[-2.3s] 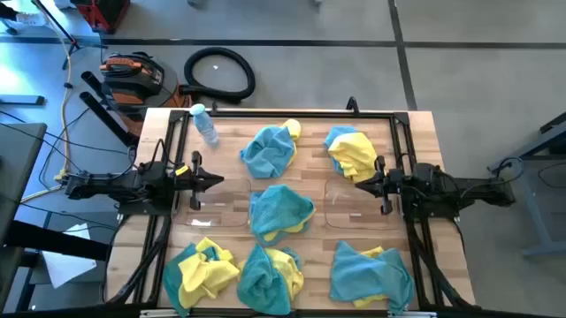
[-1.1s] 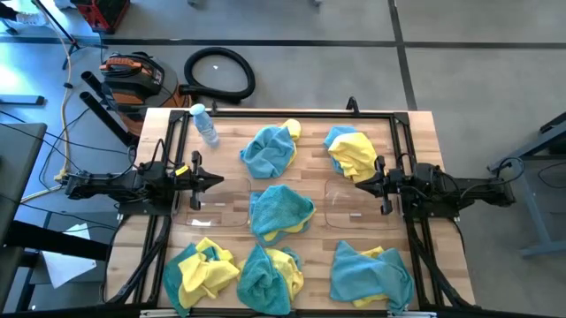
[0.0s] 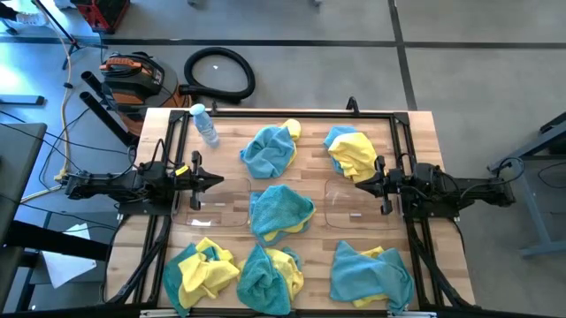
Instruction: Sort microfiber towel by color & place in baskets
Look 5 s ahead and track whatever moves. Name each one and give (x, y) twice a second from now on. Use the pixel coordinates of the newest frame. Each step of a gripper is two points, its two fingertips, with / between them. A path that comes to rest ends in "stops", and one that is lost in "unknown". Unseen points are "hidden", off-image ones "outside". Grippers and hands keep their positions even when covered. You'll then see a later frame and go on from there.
light blue microfiber towel: (371, 276) (371, 276) (371, 276) (371, 276) (371, 276) (371, 276) (371, 276) (371, 276) (371, 276) (370, 275) (363, 265)
robot's right gripper: (355, 185)/(355, 185) (355, 185)/(355, 185) (355, 185)/(355, 185) (355, 185)/(355, 185) (355, 180)/(355, 180) (361, 164)/(361, 164) (352, 185)/(352, 185) (371, 233)/(371, 233) (381, 267)/(387, 263) (377, 280)/(390, 269) (377, 277)/(383, 272)

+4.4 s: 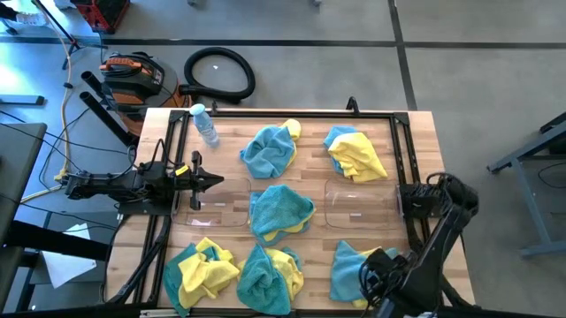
light blue microfiber towel: (371, 276) (365, 267) (358, 257) (351, 247) (345, 217) (357, 206) (368, 205) (358, 208) (349, 205) stops
robot's right gripper: (378, 277)/(392, 267) (376, 279)/(385, 272) (384, 262)/(385, 262) (362, 240)/(363, 240) (352, 203)/(352, 203) (371, 192)/(371, 192) (378, 192)/(378, 192) (369, 203)/(369, 203) (350, 195)/(350, 195) (338, 202)/(338, 202) (337, 204)/(337, 204)

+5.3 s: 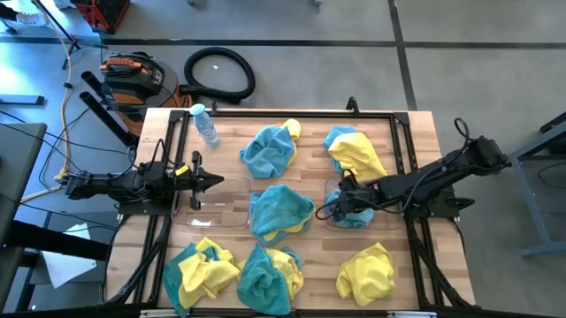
robot's left gripper: (224, 179)/(224, 179) (224, 179)/(224, 179) (224, 179)/(224, 179) (224, 179)/(224, 179) (222, 175)/(222, 175) (222, 160)/(222, 160) (241, 180)/(241, 180) (244, 205)/(244, 205) (225, 241)/(225, 241) (218, 255)/(222, 260) (212, 263)/(216, 269)
robot's right gripper: (333, 203)/(337, 201) (339, 202)/(345, 197) (356, 206)/(356, 205) (357, 214)/(357, 213) (355, 220)/(355, 220) (350, 217)/(350, 217) (355, 207)/(355, 207) (342, 220)/(342, 220) stops

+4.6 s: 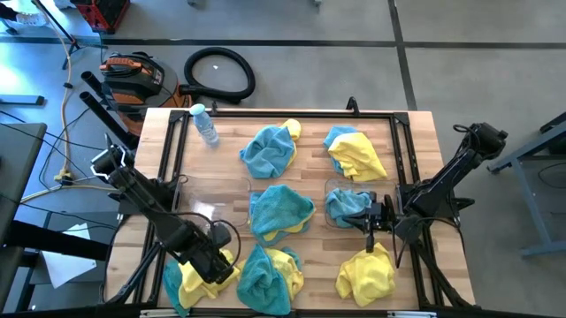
yellow microfiber towel: (205, 278) (204, 279) (203, 279) (207, 260) (204, 197) (197, 199) (198, 200) stops
robot's left gripper: (217, 257)/(221, 262) (210, 265)/(214, 271) (209, 275)/(210, 275) (207, 247)/(207, 247) (198, 191)/(198, 191) (192, 190)/(192, 190) (200, 190)/(200, 190) (195, 196)/(197, 200) (202, 195)/(205, 200) (213, 194)/(215, 200) (231, 200)/(233, 207)
robot's right gripper: (342, 219)/(342, 219) (342, 219)/(342, 219) (342, 219)/(342, 219) (342, 219)/(342, 219) (343, 219)/(343, 219) (342, 216)/(342, 216) (340, 214)/(340, 214) (339, 215)/(339, 215) (339, 215)/(339, 215) (340, 215)/(340, 215) (330, 204)/(330, 204)

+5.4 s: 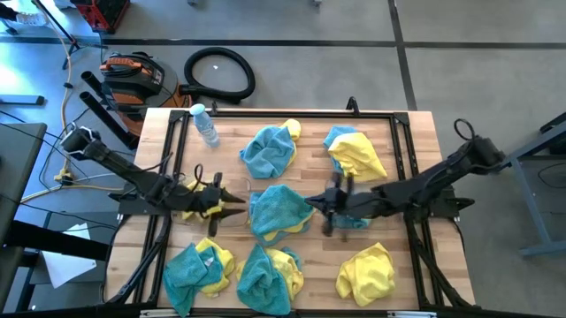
teal microfiber towel: (280, 208) (280, 208) (280, 208) (280, 208) (280, 209) (279, 209) (279, 209) (279, 209) (279, 209) (280, 208) (306, 198)
robot's left gripper: (245, 202)/(245, 209) (240, 187)/(240, 194) (236, 183)/(236, 190) stops
robot's right gripper: (304, 200)/(304, 200) (282, 203)/(284, 193) (281, 209)/(282, 200) (287, 199)/(287, 199) (298, 196)/(298, 194) (284, 208)/(287, 198) (288, 202)/(288, 201) (296, 196)/(296, 195) (288, 212)/(291, 202) (291, 203)/(291, 203) (316, 184)/(316, 184)

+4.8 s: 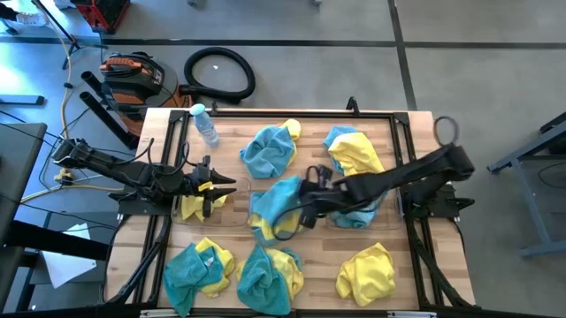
teal microfiber towel: (282, 202) (341, 191) (356, 203) (352, 203) (348, 203) stops
robot's right gripper: (299, 194)/(299, 194) (350, 179)/(350, 179) (379, 195)/(379, 195) (369, 192)/(369, 192) (348, 202)/(348, 202) (337, 209)/(337, 209) (334, 210)/(335, 208) (341, 205)/(343, 200) (352, 205)/(354, 200) (357, 204)/(357, 204) (348, 197)/(348, 197)

